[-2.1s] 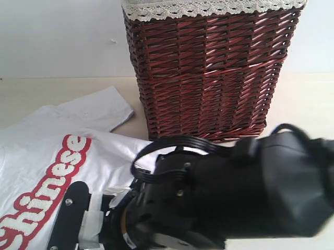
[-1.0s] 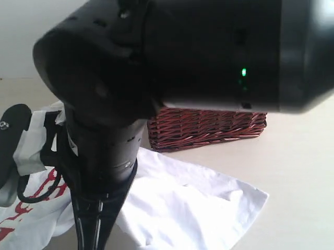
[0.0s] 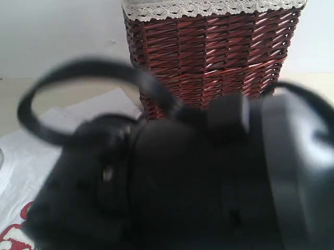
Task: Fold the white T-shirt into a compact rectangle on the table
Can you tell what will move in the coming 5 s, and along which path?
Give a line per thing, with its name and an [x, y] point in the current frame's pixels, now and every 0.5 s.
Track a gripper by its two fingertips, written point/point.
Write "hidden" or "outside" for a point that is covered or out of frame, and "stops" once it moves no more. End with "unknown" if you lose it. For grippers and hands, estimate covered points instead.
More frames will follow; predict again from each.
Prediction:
white T-shirt with red lettering: [102, 187] [103, 187] [103, 187] [103, 187] [103, 187] [103, 187] [110, 187] [123, 187] [122, 187] [121, 187] [119, 187]
robot's right gripper: outside outside outside outside [200, 239]/[200, 199] [224, 187]/[232, 174] [255, 238]/[262, 228] [241, 163]/[242, 163] outside outside [212, 235]/[212, 233]

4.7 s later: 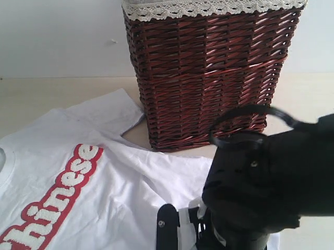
robot's right gripper: outside [214, 204]/[214, 202] [238, 190]/[238, 181] [183, 237]/[187, 204] outside outside outside outside outside outside/[144, 240] [221, 197]/[221, 196]

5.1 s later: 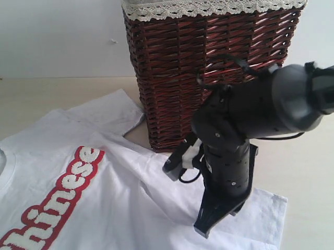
white T-shirt with red lettering: [119, 187] [129, 185] [133, 185] [134, 184] [134, 184] [134, 184] [134, 184] [137, 183] [142, 180] stops
brown wicker basket: [210, 72] [210, 72] [210, 72] [209, 67] [208, 62] stops
robot's right gripper: [231, 208]/[231, 208] [243, 190]/[243, 190] [228, 174]/[228, 174] [182, 117]/[182, 116] [176, 99]/[176, 98] [170, 93]/[170, 93] [121, 163]/[121, 163] [256, 174]/[257, 174] [258, 146]/[258, 146] [244, 105]/[244, 105] [250, 73]/[254, 71]

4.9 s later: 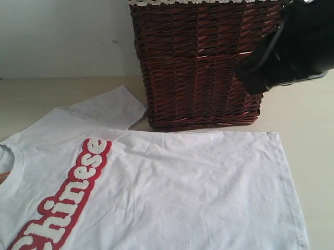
robot's right gripper: [243, 73]/[244, 72] [270, 83]/[275, 79] [275, 88]/[280, 84] [274, 87]/[280, 82] [274, 87]/[280, 82] [274, 84]/[280, 79] stops

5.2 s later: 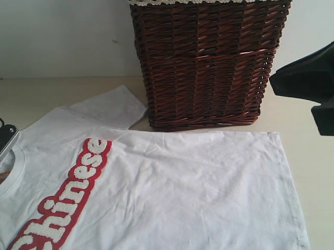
robot's right gripper: [274, 84]/[280, 79] [274, 86]/[280, 81] [271, 98]/[285, 82] [252, 120]/[294, 69] [259, 192]/[264, 113] [290, 224]/[290, 157] [283, 225]/[281, 170] [308, 248]/[296, 194] [300, 246]/[291, 194] [303, 242]/[296, 190] [301, 232]/[292, 179]

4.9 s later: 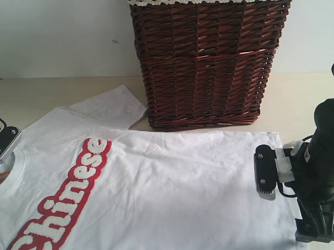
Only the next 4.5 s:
robot's right gripper: [302, 235]/[293, 183] [300, 243]/[292, 191] [302, 245]/[294, 193] [302, 245]/[294, 193] [301, 247]/[294, 196] [293, 220]/[292, 216] [288, 212]/[288, 209] stops

